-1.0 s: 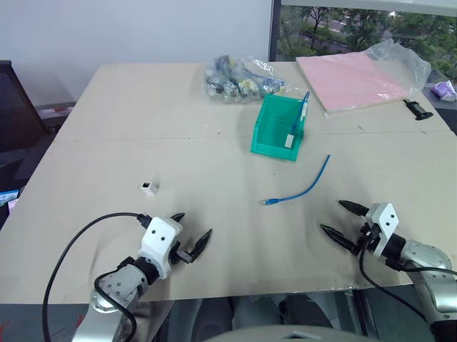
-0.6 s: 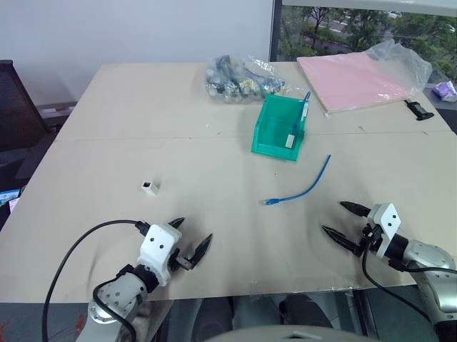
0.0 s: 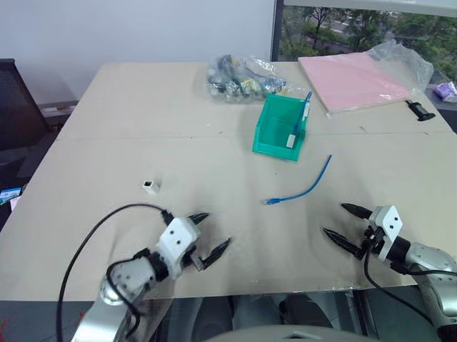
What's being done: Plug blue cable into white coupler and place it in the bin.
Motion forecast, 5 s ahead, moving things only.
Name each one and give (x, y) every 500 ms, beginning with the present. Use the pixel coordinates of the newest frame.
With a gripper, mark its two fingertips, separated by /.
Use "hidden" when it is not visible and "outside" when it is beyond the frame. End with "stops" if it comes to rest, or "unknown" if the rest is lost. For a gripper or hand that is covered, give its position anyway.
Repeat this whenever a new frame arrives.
blue network cable: (303, 192) (303, 192) (308, 192) (298, 197) (280, 198) (282, 197) (279, 197) (289, 192) (312, 177) (319, 168) (332, 154)
left gripper: (209, 214)/(231, 238) (257, 187)/(264, 218) (276, 197)/(279, 212) (260, 205)/(261, 209) (242, 204)/(243, 213) (246, 192)/(249, 217) (241, 205)/(243, 219) (251, 208)/(252, 212) (281, 200)/(282, 202) (264, 192)/(270, 196) (209, 181)/(232, 191)
right gripper: (341, 204)/(323, 229) (331, 203)/(315, 232) (333, 201)/(316, 229) (322, 204)/(306, 234) (308, 207)/(294, 236) (309, 206)/(294, 235) (309, 207)/(295, 236) (306, 205)/(293, 230) (292, 192)/(284, 203) (288, 180)/(285, 184) (294, 168)/(290, 173)

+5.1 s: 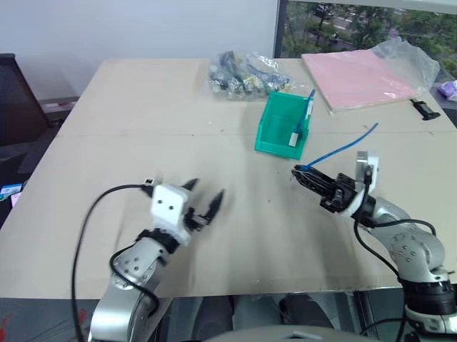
blue network cable: (335, 152) (331, 150) (332, 152) (325, 153) (317, 154) (314, 157) (300, 154) (310, 142) (323, 109) (288, 91) (284, 95)
white coupler: (149, 188) (149, 188) (154, 183) (203, 191) (265, 200) (278, 203) (277, 204) (278, 190) (284, 159) (271, 131) (263, 138)
left gripper: (198, 179)/(224, 190) (127, 193)/(159, 192) (149, 177)/(166, 178) (203, 186)/(214, 191) (268, 197)/(274, 207) (282, 200)/(287, 211) (281, 201)/(286, 212) (271, 191)/(278, 207) (252, 165)/(266, 188) (231, 130)/(258, 144) (221, 148)/(250, 161)
right gripper: (295, 166)/(291, 171) (287, 167)/(284, 172) (288, 167)/(284, 172) (284, 176)/(282, 183) (278, 187)/(279, 195) (275, 194)/(275, 202) (273, 195)/(274, 204) (277, 178)/(277, 186) (287, 140)/(284, 146) (291, 100)/(284, 108) (349, 103)/(323, 119)

